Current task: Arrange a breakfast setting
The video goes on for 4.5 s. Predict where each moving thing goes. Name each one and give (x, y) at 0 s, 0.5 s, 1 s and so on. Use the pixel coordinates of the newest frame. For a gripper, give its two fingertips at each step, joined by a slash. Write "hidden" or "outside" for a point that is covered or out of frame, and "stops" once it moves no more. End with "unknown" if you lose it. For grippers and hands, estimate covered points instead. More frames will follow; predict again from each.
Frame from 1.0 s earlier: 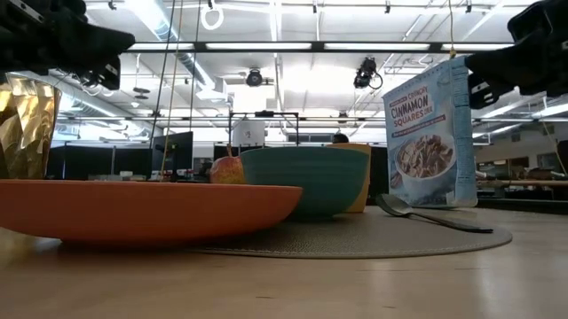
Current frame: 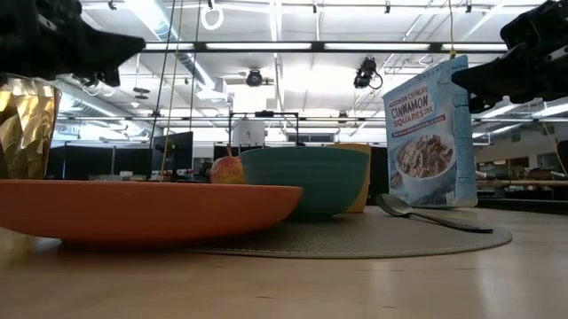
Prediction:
robot's left gripper: (145, 45)/(145, 45) (142, 68)/(142, 68) stops

